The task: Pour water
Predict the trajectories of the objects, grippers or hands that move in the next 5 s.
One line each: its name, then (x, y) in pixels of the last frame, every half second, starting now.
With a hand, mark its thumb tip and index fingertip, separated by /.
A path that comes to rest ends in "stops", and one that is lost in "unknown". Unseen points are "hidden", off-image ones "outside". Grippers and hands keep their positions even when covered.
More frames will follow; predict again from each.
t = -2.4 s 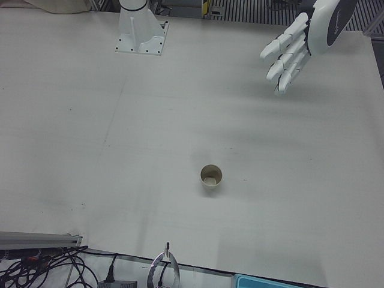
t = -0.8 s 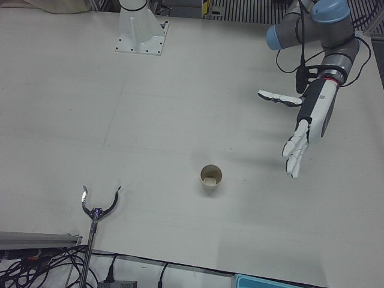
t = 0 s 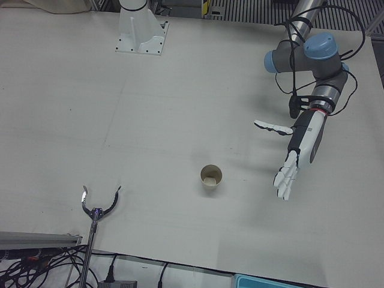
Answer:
right white five-fingered robot hand: (255, 122)/(275, 185) (244, 132)/(261, 193) (235, 140)/(249, 200) (230, 146)/(243, 206) (223, 150)/(234, 209) (212, 151)/(221, 207) (209, 153)/(218, 208) (211, 156)/(221, 212) (208, 155)/(218, 211) (206, 155)/(215, 210) (204, 154)/(212, 208)

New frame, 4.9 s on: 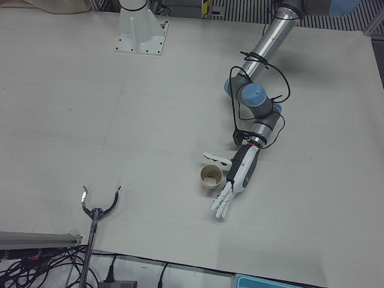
beige cup: (211, 177) (209, 177) (208, 177) (207, 175) (205, 171) (200, 165) (194, 159) (193, 152) (193, 143) (193, 136) (193, 134)
right white five-fingered robot hand: (204, 154)/(212, 209) (201, 154)/(207, 205) (198, 154)/(201, 202) (201, 159)/(199, 190) (199, 159)/(196, 181) (190, 154)/(189, 176) (182, 149)/(183, 170) (179, 141)/(181, 163) (178, 132)/(181, 154) (178, 125)/(181, 148) (179, 123)/(181, 145)

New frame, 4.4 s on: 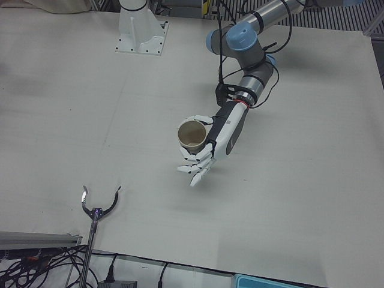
beige cup: (193, 137) (193, 135) (194, 133) (195, 134) (195, 134) (195, 133) (195, 134) (195, 134) (198, 135) (201, 135) (202, 135)
right white five-fingered robot hand: (178, 126)/(181, 148) (179, 124)/(181, 146) (180, 123)/(182, 145) (181, 123)/(184, 145) (182, 123)/(185, 145) (181, 122)/(184, 145) (181, 123)/(184, 145) (182, 124)/(185, 146) (185, 124)/(188, 146) (188, 124)/(191, 146) (189, 124)/(192, 146)

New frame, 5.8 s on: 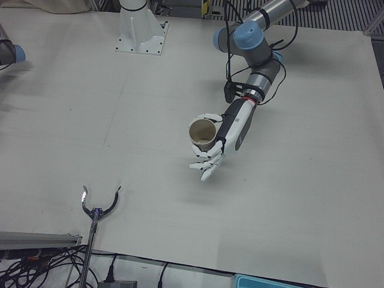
beige cup: (203, 134) (197, 131) (186, 126) (135, 110) (92, 97) (79, 93) (67, 88) (53, 72) stops
right white five-fingered robot hand: (190, 124)/(193, 146) (185, 120)/(187, 142) (175, 115)/(175, 137) (126, 98)/(121, 119) (85, 85)/(77, 105) (73, 80)/(65, 100) (61, 75)/(52, 94) (48, 60)/(36, 77) (46, 58)/(34, 74) stops

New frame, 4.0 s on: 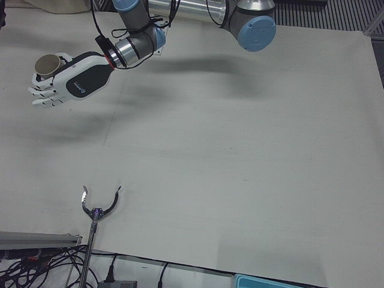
beige cup: (51, 70) (51, 70) (51, 70) (51, 70) (51, 69) (50, 68) (50, 68) (62, 80) (133, 115) (204, 151) (245, 168)
right white five-fingered robot hand: (46, 58)/(34, 74) (46, 58)/(34, 75) (46, 59)/(34, 75) (46, 59)/(34, 75) (46, 58)/(34, 74) (45, 57)/(33, 73) (45, 57)/(33, 73) (57, 67)/(45, 85) (125, 104)/(119, 123) (192, 141)/(193, 161) (232, 158)/(236, 179)

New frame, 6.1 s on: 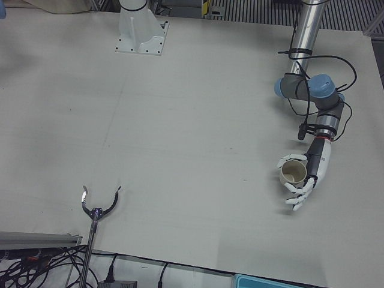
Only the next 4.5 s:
right white five-fingered robot hand: (278, 167)/(286, 184) (278, 167)/(285, 184) (277, 168)/(285, 185) (277, 168)/(284, 185) (277, 168)/(283, 187) (276, 169)/(281, 190) (279, 161)/(292, 198) (282, 152)/(307, 207) (285, 146)/(317, 208) (287, 142)/(324, 207)

